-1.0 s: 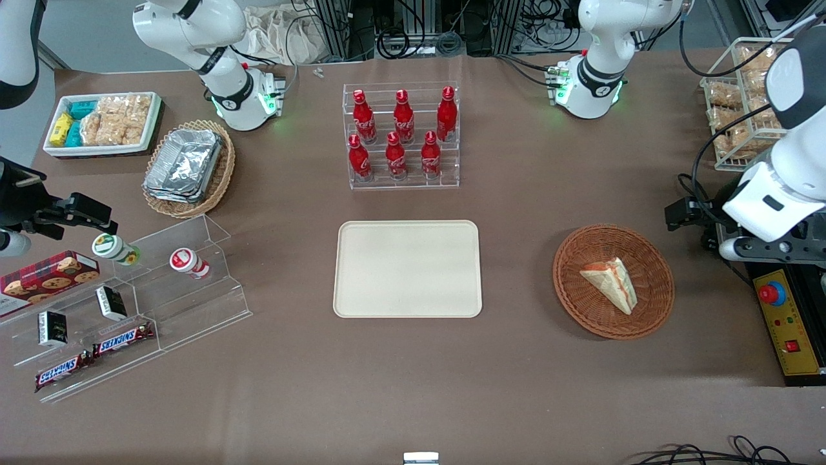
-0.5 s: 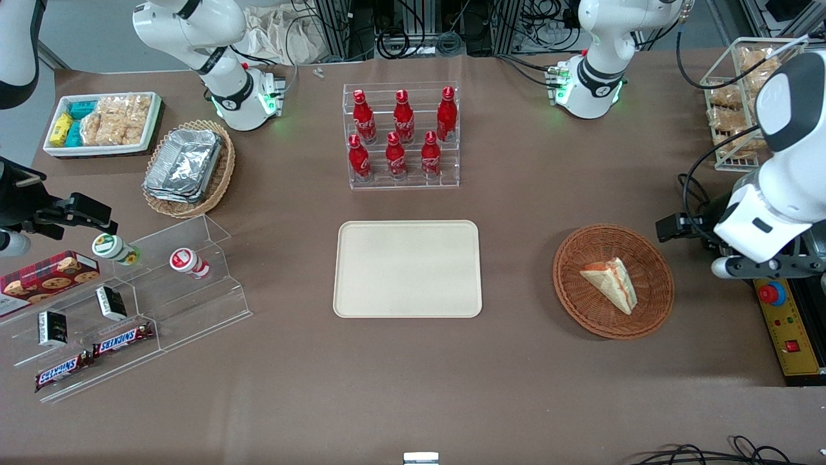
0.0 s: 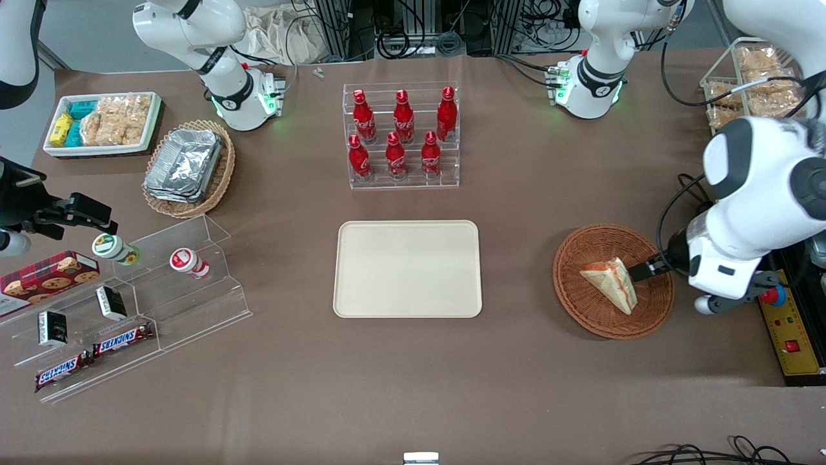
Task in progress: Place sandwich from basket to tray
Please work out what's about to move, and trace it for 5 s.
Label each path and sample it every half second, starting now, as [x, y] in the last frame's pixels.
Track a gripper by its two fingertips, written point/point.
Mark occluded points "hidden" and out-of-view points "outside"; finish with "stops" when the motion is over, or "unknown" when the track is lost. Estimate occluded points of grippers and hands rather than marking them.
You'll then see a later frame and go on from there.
triangular wrapped sandwich: [612, 283] [612, 283] [612, 283] [612, 283] [621, 281] [641, 276] [662, 271] [632, 264] [578, 261] hidden hidden
gripper: [637, 281]/[674, 263] [618, 286]/[647, 264] [614, 293]/[641, 270] [608, 291]/[634, 269] [604, 290]/[624, 274] [611, 292]/[620, 284] [654, 285]/[660, 280] [644, 264]/[652, 260] [531, 259]/[540, 259] [475, 259]/[483, 259] [462, 266]/[469, 266]

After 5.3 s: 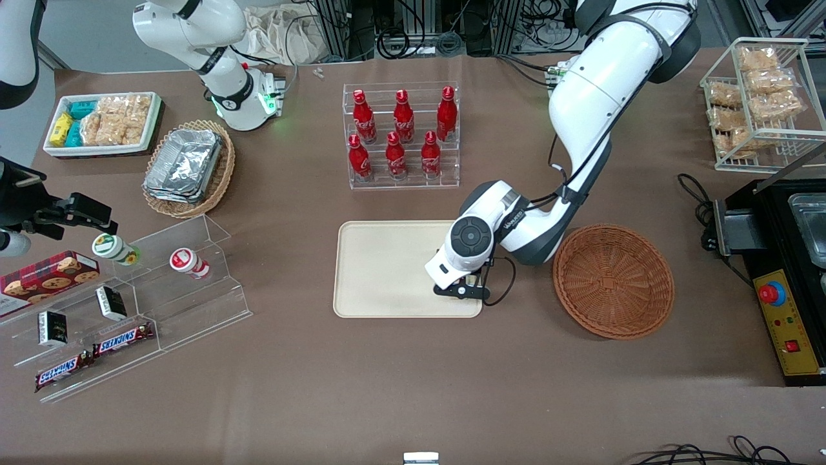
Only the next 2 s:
gripper: [458, 264]/[468, 265] [450, 271]/[484, 271] [503, 274]/[544, 267] [594, 263]/[637, 247] [657, 243]/[701, 229]

